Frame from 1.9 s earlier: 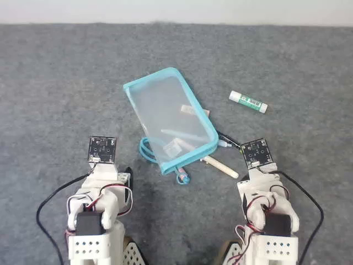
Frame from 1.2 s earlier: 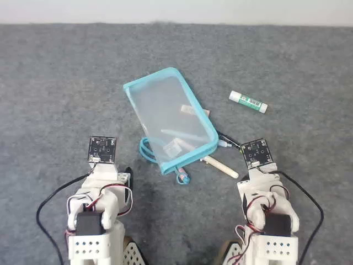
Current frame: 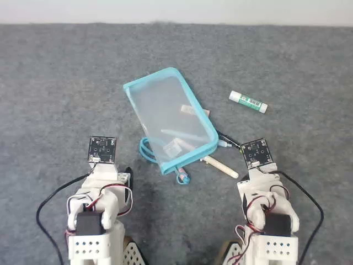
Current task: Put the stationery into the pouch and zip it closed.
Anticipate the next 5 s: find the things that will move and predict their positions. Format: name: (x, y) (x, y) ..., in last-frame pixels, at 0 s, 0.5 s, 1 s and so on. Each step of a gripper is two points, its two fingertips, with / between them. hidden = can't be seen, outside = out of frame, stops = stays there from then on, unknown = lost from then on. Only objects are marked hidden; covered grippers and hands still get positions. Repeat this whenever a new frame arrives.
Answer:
left gripper: (109, 166)/(129, 167) (109, 166)/(129, 167) (109, 166)/(129, 167) (109, 166)/(129, 167) (109, 166)/(129, 167) (109, 166)/(129, 167) (109, 166)/(129, 167) (109, 166)/(129, 167) (107, 168)/(114, 168) stops
right gripper: (247, 175)/(252, 173) (247, 175)/(252, 173) (247, 175)/(252, 173) (247, 175)/(252, 173) (247, 175)/(252, 173) (247, 175)/(252, 173) (247, 175)/(252, 173) (246, 175)/(252, 173) (236, 173)/(241, 171) (242, 165)/(247, 163) (195, 155)/(200, 152)

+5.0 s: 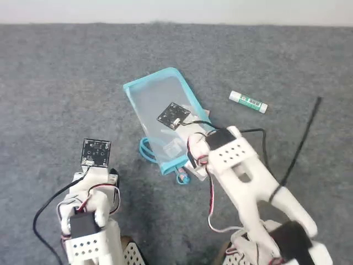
translucent pouch with blue trim: (170, 119) (163, 112) (155, 96) (153, 93) (153, 93) (153, 92) (153, 90) (155, 90) (163, 106) (164, 116) (158, 112)
right gripper: (195, 155)/(200, 152) (187, 144)/(192, 141) (189, 118)/(195, 116) (174, 134)/(179, 132) (173, 138)/(181, 137) (174, 136)/(185, 137) (174, 134)/(187, 136) (183, 132)/(190, 133) (195, 149)/(200, 148) (196, 158)/(202, 155) (191, 151)/(197, 148)

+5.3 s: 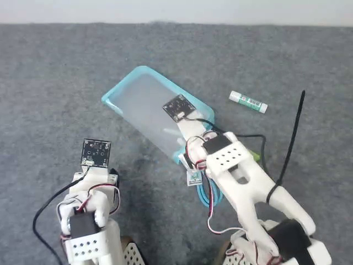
translucent pouch with blue trim: (158, 112) (158, 112) (158, 112) (158, 112) (158, 112) (158, 111) (158, 110) (163, 112) (163, 114) (156, 114) (153, 107)
left gripper: (107, 168)/(114, 168) (107, 168)/(114, 168) (107, 168)/(114, 168) (107, 168)/(114, 168) (107, 168)/(114, 168) (107, 168)/(114, 168) (107, 168)/(114, 168) (106, 165)/(114, 166) (107, 149)/(121, 152) (111, 127)/(133, 131) (122, 134)/(164, 145)
right gripper: (194, 153)/(200, 150) (196, 151)/(206, 146) (211, 148)/(221, 141) (206, 149)/(218, 142) (202, 151)/(214, 144) (202, 152)/(212, 145) (205, 150)/(211, 146) (210, 144)/(215, 140) (203, 139)/(207, 135) (186, 136)/(191, 133) (184, 132)/(189, 128)

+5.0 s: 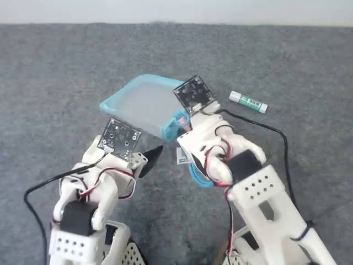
translucent pouch with blue trim: (153, 107) (149, 109) (145, 107) (143, 103) (159, 104) (165, 108) (158, 109) (149, 110) (144, 110) (142, 110) (140, 111)
small rectangular eraser: hidden hidden (195, 111) hidden hidden (195, 111) (193, 111) (191, 110) (186, 110) (180, 109) (180, 109)
left gripper: (122, 134)/(164, 145) (124, 130)/(164, 141) (113, 126)/(153, 133) (108, 126)/(145, 131) (105, 126)/(141, 130) (109, 129)/(145, 134) (111, 130)/(137, 133) (112, 129)/(124, 131) (111, 129)/(117, 130) (109, 130)/(115, 131) (108, 132)/(114, 133)
right gripper: (184, 132)/(189, 128) (176, 144)/(181, 139) (178, 148)/(183, 144) (186, 145)/(191, 141) (195, 144)/(200, 140) (184, 160)/(189, 156) (189, 158)/(194, 154) (198, 150)/(203, 146) (206, 147)/(211, 143) (213, 146)/(218, 142) (222, 147)/(228, 141)

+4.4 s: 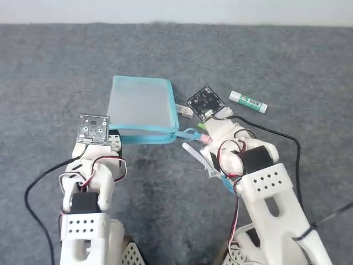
translucent pouch with blue trim: (142, 110) (141, 111) (139, 112) (139, 113) (141, 113) (141, 112) (144, 112) (152, 112) (159, 112) (157, 110) (159, 113)
black and green marker: (229, 139) (229, 139) (229, 139) (232, 137) (243, 132) (224, 142) (181, 158) (182, 143) (179, 127) (174, 125) (166, 133)
left gripper: (109, 129)/(115, 130) (108, 132)/(114, 132) (107, 134)/(113, 135) (108, 135)/(113, 136) (110, 136)/(115, 136) (111, 136)/(116, 136) (114, 136)/(120, 137) (125, 137)/(130, 138) (135, 139)/(141, 140) (134, 138)/(140, 140) (132, 140)/(137, 141)
right gripper: (211, 146)/(216, 142) (220, 147)/(226, 142) (230, 148)/(236, 141) (238, 146)/(243, 140) (247, 140)/(251, 137) (233, 152)/(237, 148) (195, 170)/(199, 165) (191, 153)/(195, 149) (186, 136)/(192, 131) (182, 127)/(194, 119) (189, 125)/(205, 116)

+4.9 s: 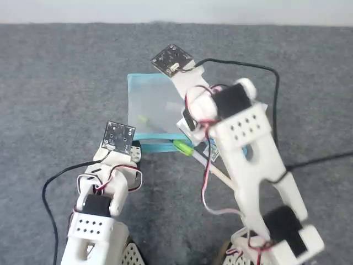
translucent pouch with blue trim: (159, 113) (158, 112) (157, 112) (155, 111) (152, 111) (148, 111) stops
black and green marker: (165, 135) (169, 124) (173, 113) (174, 105) (170, 103) (165, 102) stops
left gripper: (132, 140)/(137, 141) (130, 140)/(136, 141) (129, 140)/(135, 141) (127, 140)/(133, 141) (124, 139)/(129, 141) (120, 139)/(126, 140) stops
right gripper: (186, 124)/(202, 114) (198, 133)/(214, 124) (209, 141)/(225, 134) (220, 147)/(236, 140) (228, 140)/(244, 133) (237, 133)/(252, 126) (242, 121)/(255, 110) (246, 113)/(257, 100) (248, 114)/(258, 101) (254, 124)/(264, 113) (248, 125)/(262, 114)

